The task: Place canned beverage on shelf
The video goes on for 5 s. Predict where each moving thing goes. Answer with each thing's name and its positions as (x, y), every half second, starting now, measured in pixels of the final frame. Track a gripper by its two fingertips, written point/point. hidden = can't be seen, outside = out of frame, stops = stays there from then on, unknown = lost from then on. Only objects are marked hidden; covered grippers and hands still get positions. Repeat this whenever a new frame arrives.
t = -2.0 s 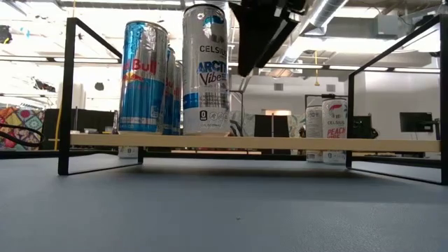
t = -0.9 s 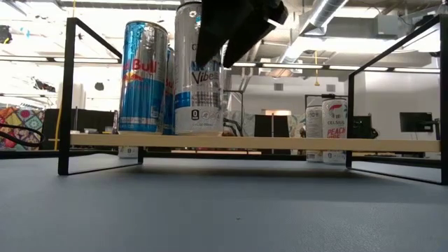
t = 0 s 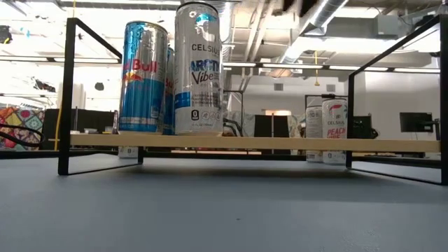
Celsius Peach Vibe can: (335, 131) (335, 131) (332, 131) (338, 132) (338, 132) (337, 132) (338, 132) (338, 132) (338, 132) (327, 112) (297, 81)
robot's right gripper: (284, 16)/(298, 21) (326, 85)/(344, 82) (317, 101)/(334, 100) (319, 93)/(331, 91) (327, 101)/(334, 100) (331, 110)/(337, 107) (327, 100)/(334, 98) (330, 103)/(336, 102) (337, 111)/(342, 109) (332, 98)/(335, 97) (294, 34)/(297, 39)

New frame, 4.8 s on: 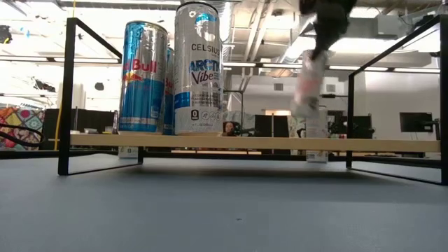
Celsius Peach Vibe can: (309, 83) (277, 76) (255, 75) (251, 83) (251, 90) (249, 90) (249, 90) (250, 89) (250, 89) (246, 93) (245, 94)
robot's right gripper: (312, 61)/(315, 63) (276, 37)/(276, 40) (259, 48)/(255, 52) (257, 55)/(253, 60) (254, 59)/(250, 63) (252, 60)/(248, 65) (251, 59)/(248, 66) (252, 57)/(248, 64) (251, 57)/(248, 64) (247, 66)/(244, 72) (246, 61)/(243, 67)

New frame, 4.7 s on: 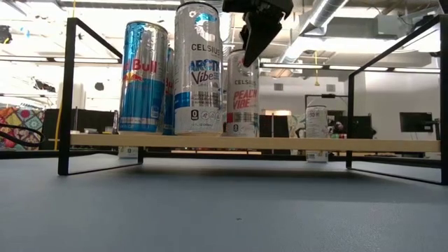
robot's right gripper: (249, 72)/(244, 76) (247, 60)/(244, 67) (249, 66)/(247, 73) (248, 67)/(246, 74) (251, 69)/(249, 75) (254, 72)/(253, 77) (255, 73)/(252, 73) (257, 67)/(252, 73) (280, 73)/(273, 77) (310, 36)/(300, 47) (310, 31)/(300, 44)

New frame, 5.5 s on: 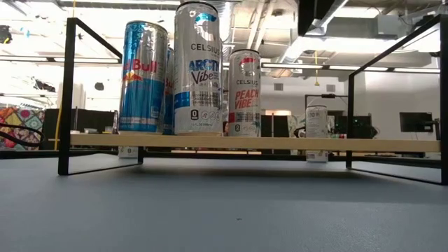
Celsius Peach Vibe can: hidden hidden hidden hidden hidden hidden hidden (29, 46) (32, 46) (42, 46) (54, 46)
robot's right gripper: (317, 20)/(303, 36) (325, 5)/(307, 26) (307, 6)/(294, 27) (302, 11)/(291, 31) (301, 6)/(290, 27) outside/(281, 12) outside outside outside outside outside

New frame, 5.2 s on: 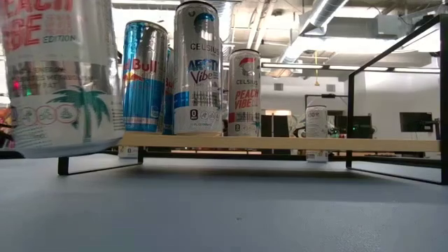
Celsius Peach Vibe can: (59, 46) (62, 47) (78, 64) (160, 35) (262, 4) (280, 33) (265, 68) (255, 79) (250, 82) stops
robot's right gripper: outside outside outside outside outside outside (263, 15)/(263, 31) (254, 27)/(254, 41) (248, 36)/(248, 49) stops

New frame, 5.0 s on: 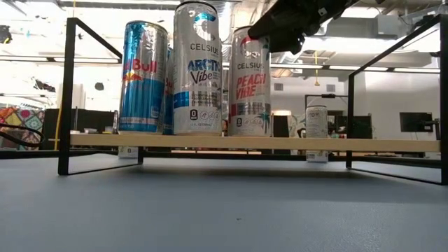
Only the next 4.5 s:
robot's right gripper: (248, 34)/(249, 51) (250, 37)/(251, 54) (252, 37)/(252, 55) (264, 52)/(262, 72) (282, 67)/(283, 74) (281, 94)/(282, 95) (274, 108)/(274, 108) (274, 92)/(274, 92) (260, 87)/(260, 87) (265, 56)/(265, 56)

